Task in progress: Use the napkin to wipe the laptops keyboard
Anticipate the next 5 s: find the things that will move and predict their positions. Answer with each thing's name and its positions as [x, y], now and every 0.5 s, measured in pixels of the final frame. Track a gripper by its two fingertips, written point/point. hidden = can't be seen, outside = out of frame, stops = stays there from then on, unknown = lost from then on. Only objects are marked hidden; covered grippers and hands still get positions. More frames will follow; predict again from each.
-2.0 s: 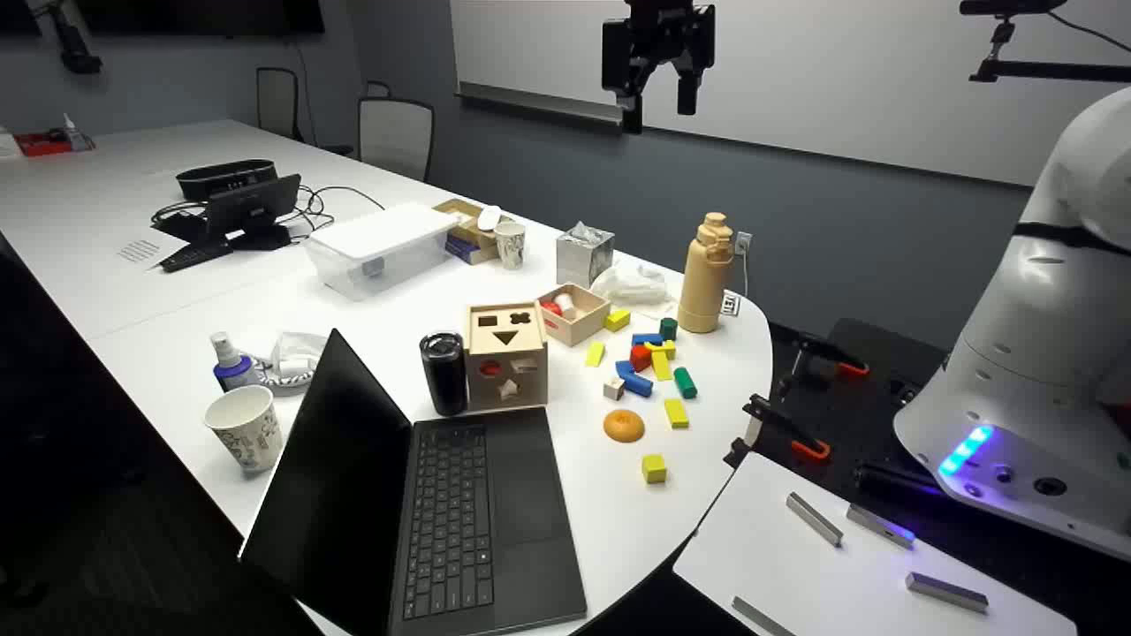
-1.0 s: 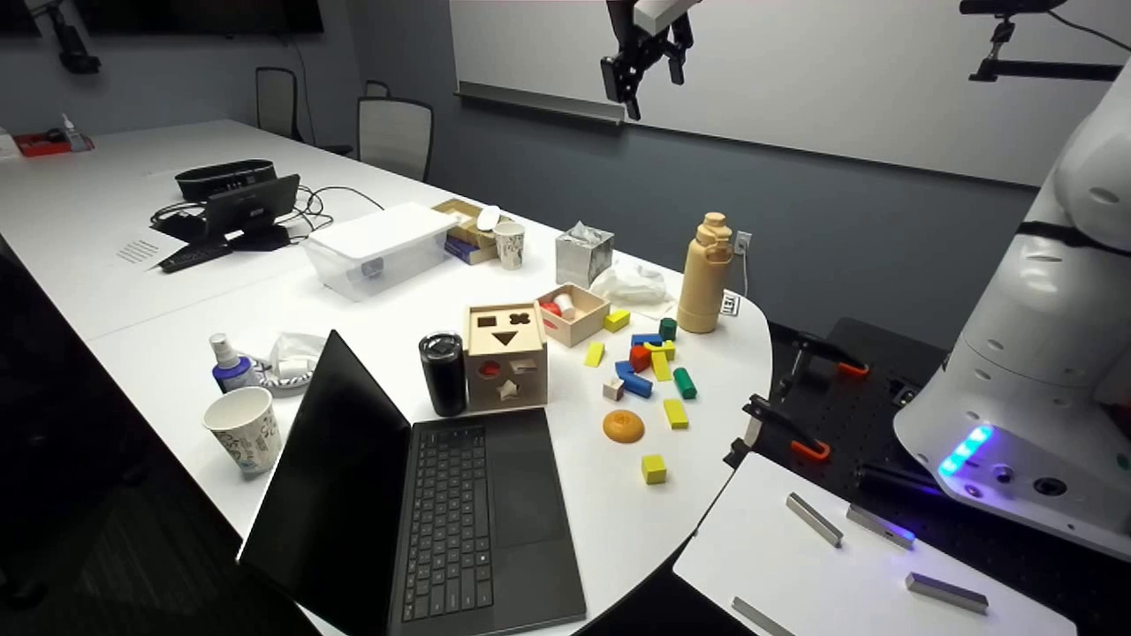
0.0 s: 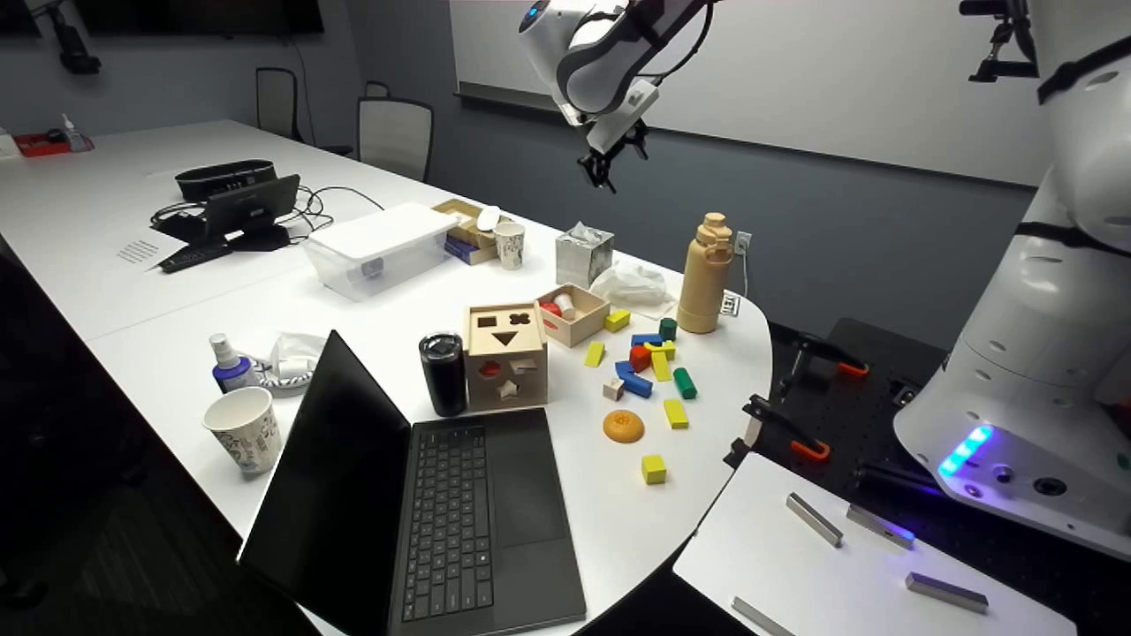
white paper napkin: [629, 284] [629, 284] [629, 284] [629, 284] [629, 284] [629, 284] [630, 273] [630, 253] [631, 232] [604, 268] [576, 310]
gripper: [641, 160]/[612, 191] [640, 158]/[611, 189] [638, 187]/[613, 214] [638, 229]/[614, 250] [641, 258]/[618, 280] [643, 267]/[626, 286] [637, 279]/[633, 283] [639, 261]/[639, 262] [627, 214]/[626, 214] [597, 233]/[597, 233] [567, 303]/[567, 304]

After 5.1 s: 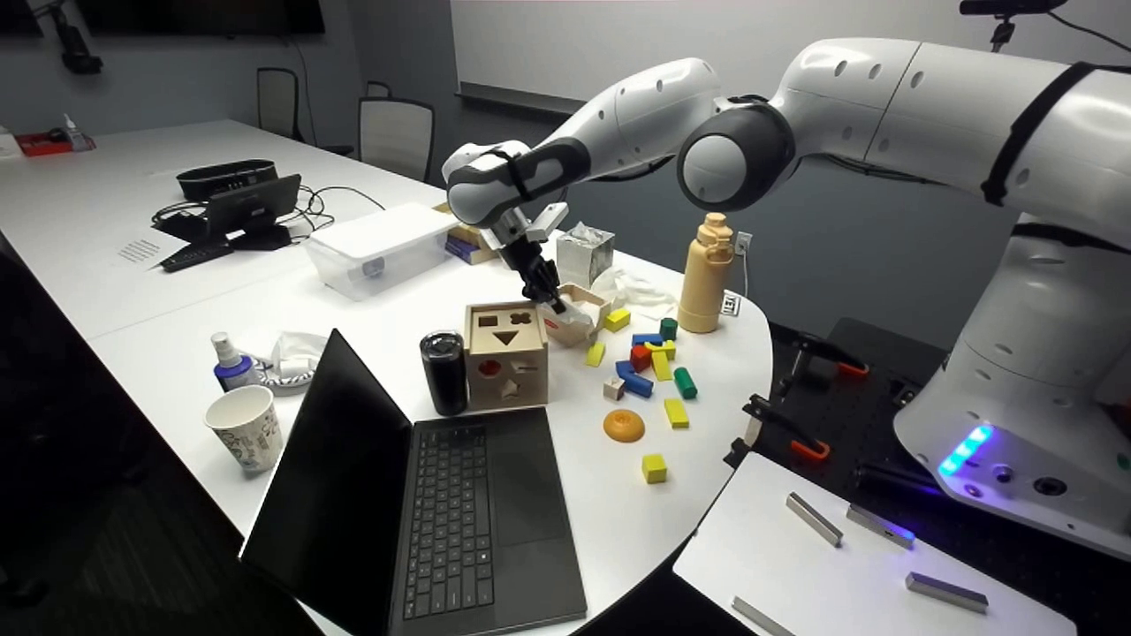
white paper napkin: [569, 322] [569, 322] [563, 317] [552, 313] [531, 312] [513, 310] [504, 313] [501, 317] [491, 338] [476, 381] [486, 479]
gripper: [561, 312]/[561, 312] [561, 313]/[561, 313] [544, 314]/[543, 315] [525, 309]/[525, 309] [503, 300]/[503, 300] [483, 312]/[483, 313] [473, 323]/[472, 324] [473, 324]/[473, 325] [458, 344]/[457, 345] [449, 406]/[448, 407] [456, 503]/[455, 504]

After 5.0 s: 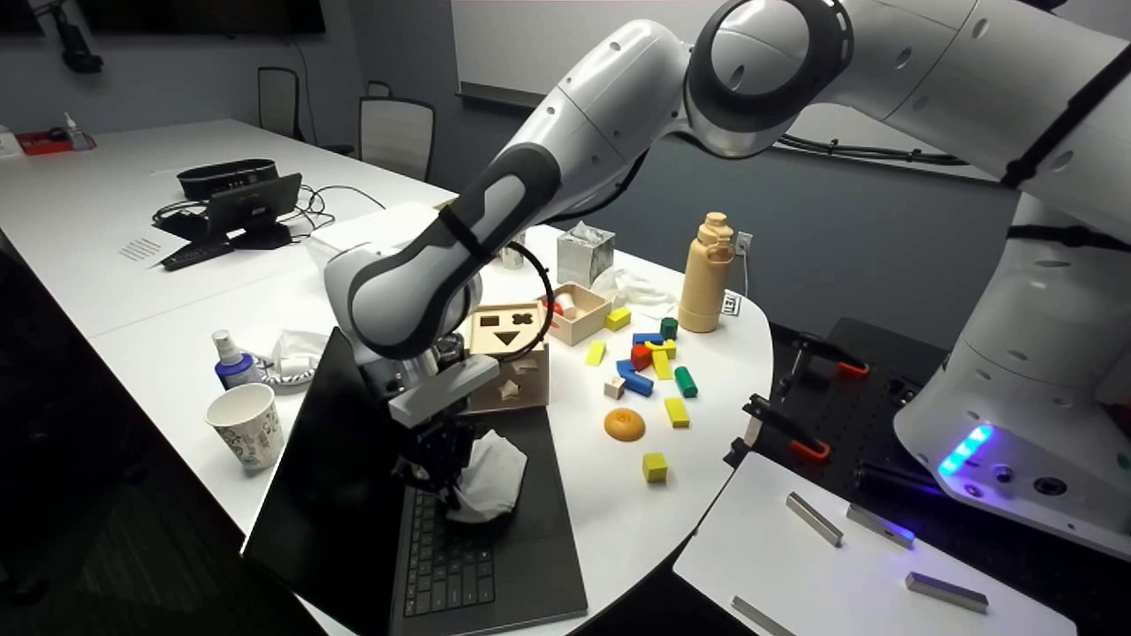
white paper napkin: [486, 479] [498, 504] [539, 539] [594, 543] [603, 518] [593, 479] [582, 445] [561, 444] [539, 443] [534, 459] [528, 475]
gripper: [456, 503]/[455, 504] [473, 540]/[472, 541] [513, 565]/[511, 566] [565, 560]/[564, 560] [567, 522]/[566, 522] [567, 467]/[566, 467] [538, 438]/[537, 439] [515, 436]/[514, 437] [500, 454]/[499, 454] [496, 477]/[495, 477] [506, 500]/[505, 500]

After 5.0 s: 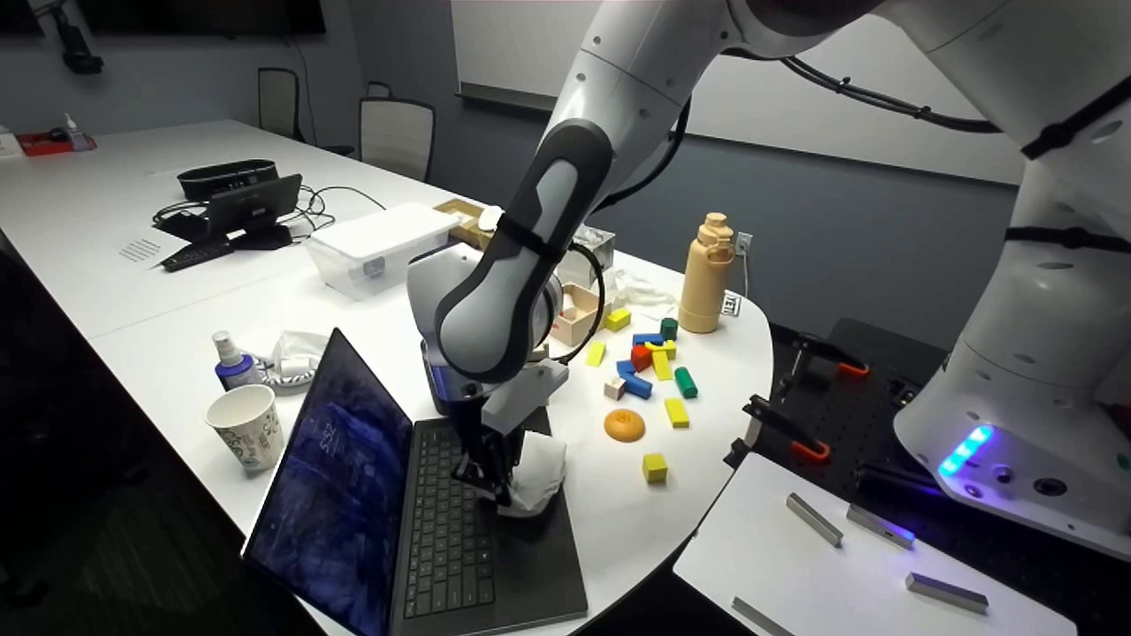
white paper napkin: [528, 475] [547, 464] [566, 454] [580, 423] [592, 389] [601, 315] [606, 276] [611, 251] [626, 254] [616, 292] [615, 295]
gripper: [506, 500]/[505, 500] [502, 488]/[502, 488] [540, 435]/[539, 435] [594, 376]/[593, 377] [597, 366]/[596, 366] [603, 284]/[602, 284] [608, 236]/[607, 236] [617, 220]/[616, 220] [630, 224]/[629, 224] [639, 228]/[615, 225] [639, 211]/[598, 204]

